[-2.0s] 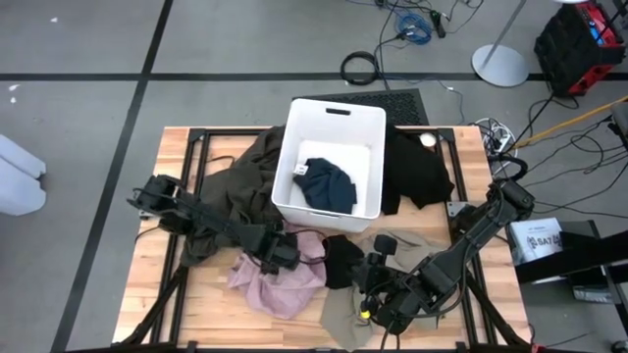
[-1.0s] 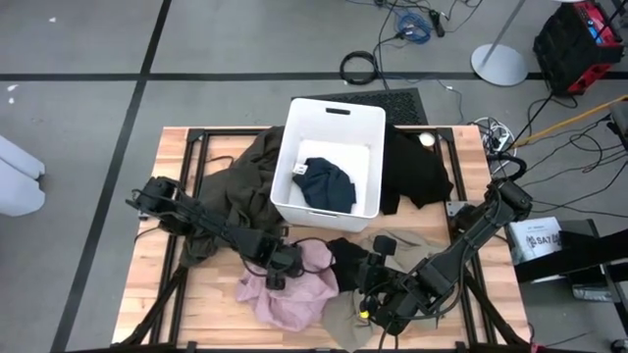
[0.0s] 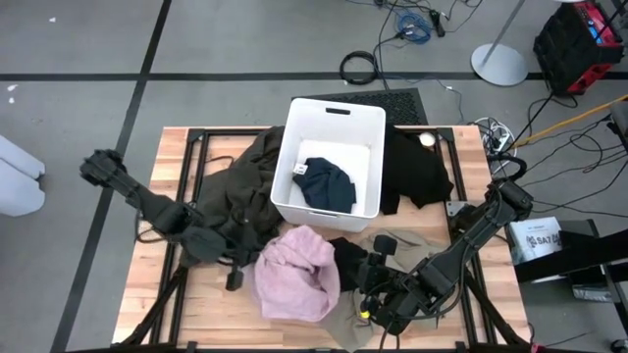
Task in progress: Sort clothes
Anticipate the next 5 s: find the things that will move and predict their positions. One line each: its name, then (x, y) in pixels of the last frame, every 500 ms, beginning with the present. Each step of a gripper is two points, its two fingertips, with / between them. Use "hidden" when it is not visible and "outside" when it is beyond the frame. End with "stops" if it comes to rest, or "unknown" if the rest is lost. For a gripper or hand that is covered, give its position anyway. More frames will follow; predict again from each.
pink garment: (295, 274) (295, 230) (314, 184) (345, 135) (346, 139) (331, 157) (329, 159) stops
robot's left gripper: (274, 255)/(274, 257) (266, 223)/(266, 225) (261, 133)/(261, 135) (324, 111)/(324, 112) (338, 118)/(338, 119) (320, 141)/(321, 142) (311, 155)/(311, 156) (311, 151)/(314, 158) (315, 132)/(321, 146) (310, 117)/(316, 133) (305, 140)/(310, 157)
robot's right gripper: (348, 271)/(351, 261) (352, 272)/(354, 261) (356, 264)/(359, 254) (371, 237)/(375, 228) (403, 211)/(407, 202) (404, 209)/(408, 201) (403, 209)/(407, 200) (403, 200)/(408, 191) stops

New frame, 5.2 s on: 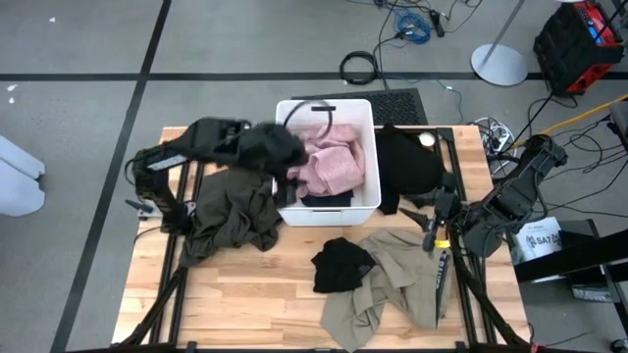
small black garment: (341, 265) (341, 265) (341, 265) (341, 265) (341, 265) (341, 265) (341, 265) (338, 265) (326, 266) (313, 267) (303, 267)
khaki shorts: (387, 285) (387, 285) (387, 285) (387, 285) (387, 285) (387, 285) (386, 285) (384, 285) (376, 284) (368, 283) (361, 282)
robot's left gripper: (304, 163)/(307, 182) (290, 214)/(294, 234) (287, 259)/(292, 278) (303, 294)/(300, 316) (311, 276)/(311, 297) (311, 274)/(311, 294) (311, 275)/(310, 296) (314, 282)/(312, 305) (327, 282)/(328, 303) (317, 272)/(321, 292) (298, 256)/(302, 273)
robot's right gripper: (399, 208)/(403, 199) (387, 238)/(390, 224) (384, 282)/(387, 269) (408, 324)/(414, 314) (427, 303)/(437, 293) (420, 315)/(428, 306) (418, 317)/(418, 316) (391, 301)/(391, 301) (351, 280)/(351, 280) (380, 293)/(380, 293) (397, 300)/(398, 300)

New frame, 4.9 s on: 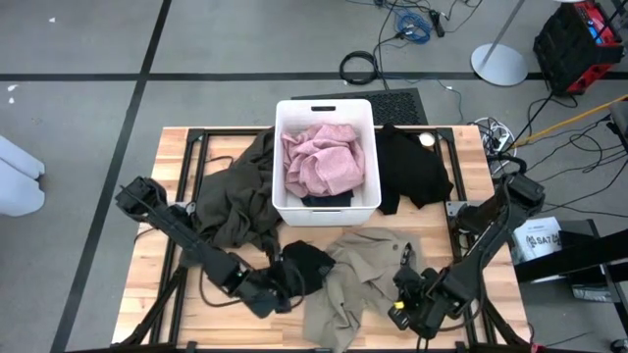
small black garment: (303, 268) (302, 265) (302, 263) (304, 266) (308, 272) (311, 280) (315, 287) (338, 262) (386, 183) (408, 139) (396, 163)
robot's left gripper: (302, 262)/(306, 280) (297, 254)/(301, 270) (297, 251)/(300, 261) (309, 262)/(309, 263) (319, 275)/(319, 275) (320, 289)/(320, 289) (320, 286)/(320, 294) (301, 256)/(306, 269) (292, 235)/(298, 248) (294, 225)/(302, 237) (309, 225)/(313, 238)
robot's right gripper: (399, 301)/(400, 301) (394, 317)/(401, 308) (387, 322)/(394, 308) (358, 292)/(361, 273) (328, 299)/(329, 281) (319, 284)/(323, 267) (322, 285)/(322, 284) (345, 271)/(345, 271) (412, 156)/(412, 156) (425, 134)/(425, 134) (399, 159)/(399, 159)

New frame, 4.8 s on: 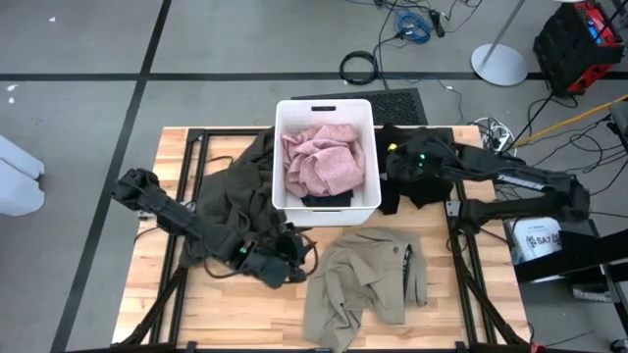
khaki shorts: (361, 282) (361, 282) (361, 282) (361, 282) (361, 282) (361, 282) (361, 282) (358, 282) (352, 280) (346, 278) (343, 277)
robot's left gripper: (312, 228)/(317, 241) (304, 230)/(307, 244) (304, 240)/(307, 254) (307, 248)/(310, 263) (308, 248)/(311, 263) (309, 249)/(311, 264) (309, 249)/(311, 264) (309, 249)/(311, 264) (320, 269)/(319, 285) (353, 304)/(353, 320) (355, 304)/(357, 318)
robot's right gripper: (398, 147)/(398, 147) (400, 167)/(402, 166) (400, 157)/(412, 153) (397, 220)/(403, 213) (402, 288)/(402, 278) (414, 297)/(421, 288) (412, 288)/(419, 278) (404, 285)/(406, 282) (393, 282)/(393, 281) (369, 275)/(369, 275) (364, 265)/(364, 265)

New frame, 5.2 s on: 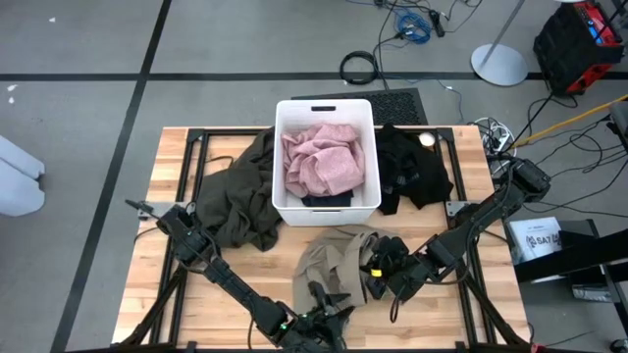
robot's left gripper: (351, 294)/(356, 306) (354, 303)/(357, 317) (353, 299)/(354, 321) (352, 301)/(352, 324) (349, 301)/(347, 321) (349, 300)/(348, 320) (353, 293)/(351, 313) (349, 295)/(349, 298) (344, 298)/(344, 298) (340, 295)/(340, 308) (338, 274)/(342, 294)
robot's right gripper: (361, 267)/(361, 267) (359, 262)/(359, 262) (359, 263)/(359, 263) (359, 258)/(359, 258) (358, 255)/(358, 255) (359, 256)/(359, 256) (352, 253)/(352, 253) stops

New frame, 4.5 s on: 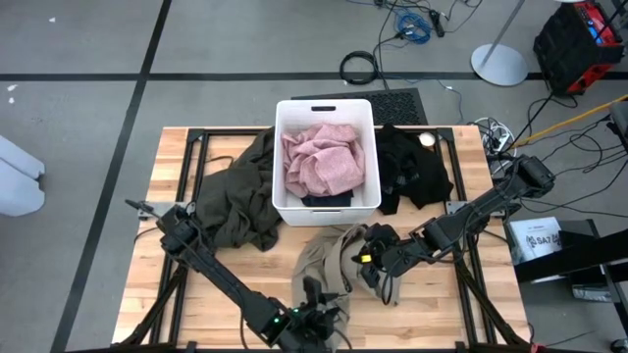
khaki shorts: (341, 275) (340, 274) (340, 274) (338, 276) (341, 280) (334, 277) (324, 274) (318, 285) stops
robot's left gripper: (340, 295)/(340, 308) (338, 274)/(342, 294) (338, 262)/(343, 275) (333, 273)/(333, 274) (310, 253)/(310, 254) (311, 189)/(312, 190) (327, 273)/(328, 274) (338, 305)/(338, 306) (341, 304)/(341, 305) stops
robot's right gripper: (353, 258)/(353, 258) (353, 258)/(353, 258) (354, 258)/(354, 258) (357, 269)/(357, 269) (377, 279)/(377, 279) (369, 242)/(369, 242) (348, 278)/(348, 278) (356, 287)/(356, 287) (351, 294)/(350, 292) (347, 300)/(345, 293) (342, 293)/(341, 288)

